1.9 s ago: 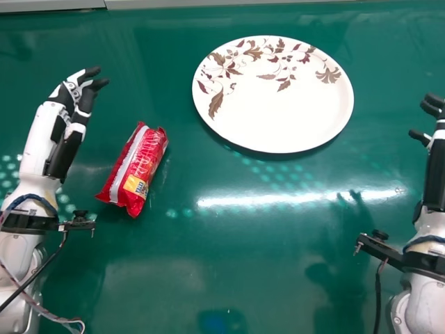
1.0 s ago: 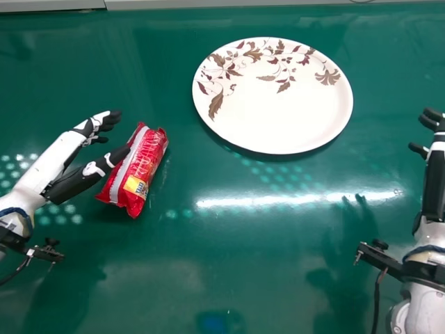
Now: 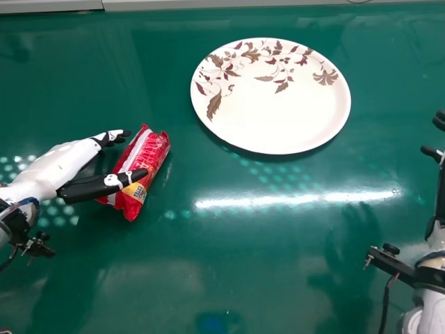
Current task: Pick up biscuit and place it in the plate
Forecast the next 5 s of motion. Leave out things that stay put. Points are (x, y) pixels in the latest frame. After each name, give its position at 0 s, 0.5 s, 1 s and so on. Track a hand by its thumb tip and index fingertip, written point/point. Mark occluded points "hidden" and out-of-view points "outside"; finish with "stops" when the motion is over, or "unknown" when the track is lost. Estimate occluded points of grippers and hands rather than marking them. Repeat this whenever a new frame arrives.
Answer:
red biscuit packet: (137, 171) (136, 172) (135, 172) (133, 171) (130, 156) (126, 135) (129, 130) (133, 128) (140, 126) (151, 106) (153, 84)
left robot hand: (147, 172)/(130, 133) (141, 180)/(125, 139) (139, 185)/(126, 143) (142, 184)/(131, 143) (144, 168)/(130, 130) (152, 138)/(132, 109) (155, 128)/(136, 103) (159, 126)/(141, 102) (167, 122)/(147, 98) (178, 100)/(153, 75) (180, 78)/(154, 48)

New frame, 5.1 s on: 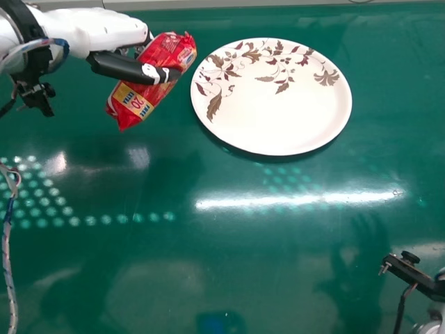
red biscuit packet: (152, 79) (218, 56) (299, 41) (286, 55) (272, 69) (272, 81) (272, 80) (266, 79) (271, 90) stops
left robot hand: (180, 74)/(154, 43) (245, 54)/(222, 14) (327, 36)/(301, 2) (312, 51)/(289, 20) (297, 66)/(278, 38) (298, 79)/(283, 49) (297, 79)/(282, 48) (285, 87)/(280, 52) (284, 96)/(279, 49) (261, 53)/(244, 27) (238, 10)/(209, 4)

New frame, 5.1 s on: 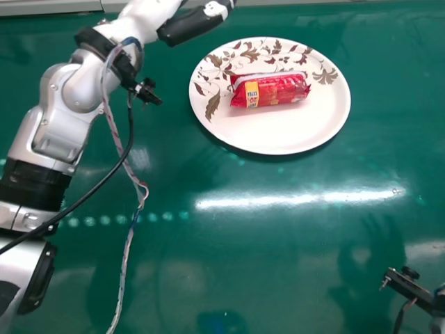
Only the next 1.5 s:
left robot hand: (233, 1)/(202, 0) (167, 21)/(174, 10) (139, 44)/(154, 25) (141, 48)/(153, 26)

